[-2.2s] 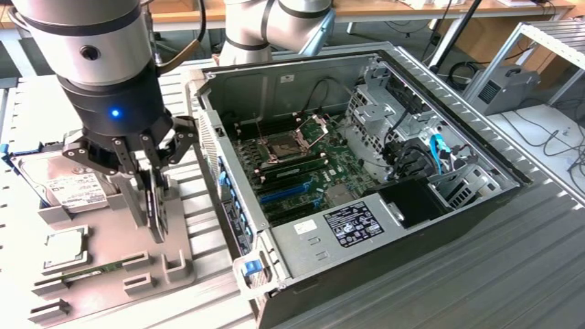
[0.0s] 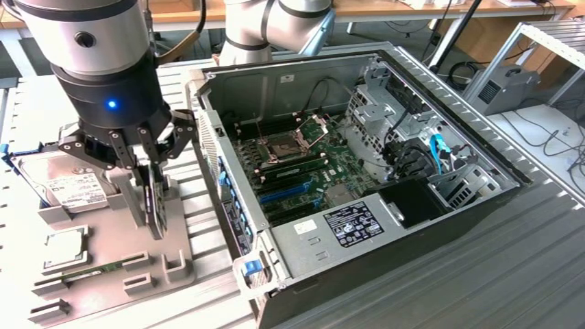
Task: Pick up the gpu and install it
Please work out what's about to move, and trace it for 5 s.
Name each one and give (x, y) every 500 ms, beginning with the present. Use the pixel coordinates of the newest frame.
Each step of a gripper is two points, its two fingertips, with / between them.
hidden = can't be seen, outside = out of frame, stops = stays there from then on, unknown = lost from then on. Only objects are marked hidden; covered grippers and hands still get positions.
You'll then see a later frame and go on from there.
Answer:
graphics card: (152, 190) (152, 189) (152, 188) (151, 187) (151, 186) (151, 185) (150, 183) (149, 181) stops
black two-finger gripper: (141, 184)/(161, 180) (141, 183)/(161, 179) (140, 183)/(161, 179) (139, 181)/(160, 178) (139, 181)/(160, 177) (139, 179)/(159, 175) (138, 178)/(158, 175) (137, 177)/(158, 173) stops

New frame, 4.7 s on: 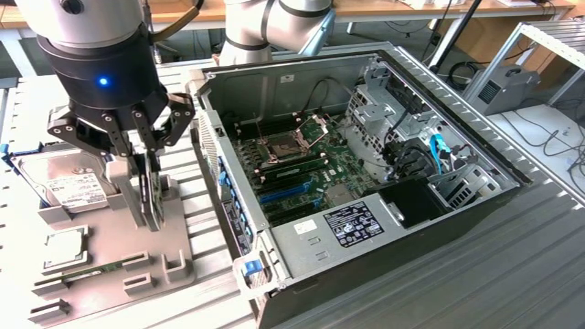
graphics card: (149, 178) (148, 177) (148, 176) (148, 175) (148, 174) (147, 173) (147, 171) (146, 170) stops
black two-finger gripper: (135, 174)/(156, 170) (135, 172)/(156, 169) (134, 171)/(155, 168) (134, 170)/(155, 167) (133, 170)/(155, 166) (133, 168)/(155, 165) (132, 167)/(154, 164) (132, 166)/(154, 162) stops

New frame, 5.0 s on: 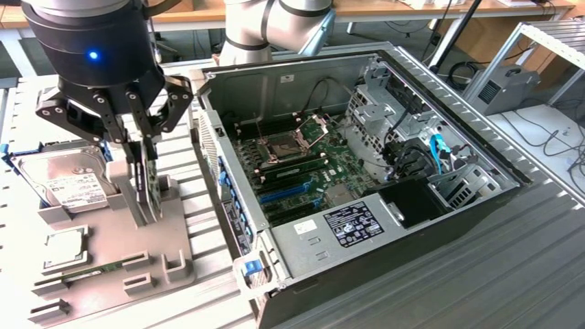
graphics card: (145, 166) (145, 165) (145, 164) (145, 163) (144, 162) (144, 160) (144, 159) (143, 158) stops

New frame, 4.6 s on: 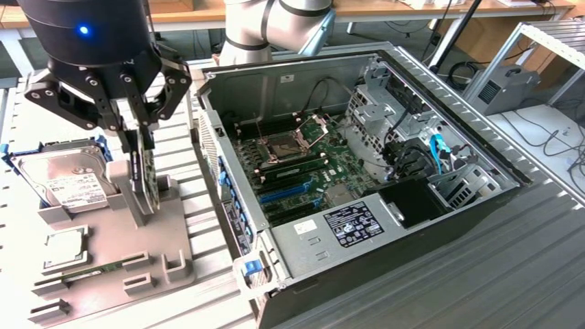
graphics card: (142, 154) (141, 153) (141, 152) (141, 151) (140, 150) (140, 149) (140, 147) (139, 146) stops
black two-finger gripper: (126, 152)/(150, 148) (126, 151)/(150, 147) (125, 149)/(149, 146) (125, 148)/(149, 145) (125, 147)/(148, 143) (124, 146)/(148, 142) (123, 145)/(147, 141) (123, 143)/(147, 140) stops

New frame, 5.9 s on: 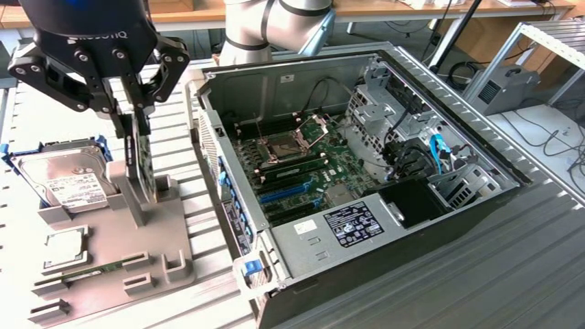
graphics card: (137, 141) (136, 139) (136, 138) (135, 136) (135, 135) (134, 134) (134, 133) (133, 132) (133, 130) stops
black two-finger gripper: (121, 137)/(145, 133) (120, 136)/(145, 132) (119, 134)/(145, 131) (119, 133)/(144, 129) (118, 131)/(144, 128) (118, 130)/(144, 126) (118, 129)/(143, 126) (117, 128)/(143, 124) (116, 126)/(142, 122) stops

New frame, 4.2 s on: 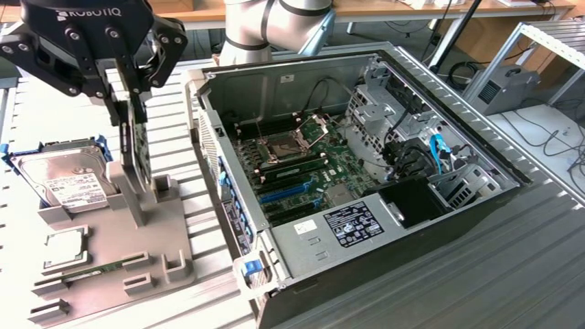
graphics card: (133, 130) (132, 128) (131, 126) (131, 125) (130, 123) (133, 123) (136, 122) (139, 122) (143, 121) (147, 121) (151, 119)
black two-finger gripper: (116, 125)/(142, 122) (116, 123)/(141, 120) (115, 122)/(141, 118) (114, 120)/(140, 117) (113, 119)/(140, 115) (116, 118)/(143, 115) (120, 118)/(146, 114) (123, 117)/(149, 114) (126, 117)/(152, 113) (132, 116)/(156, 112) (136, 115)/(161, 112)

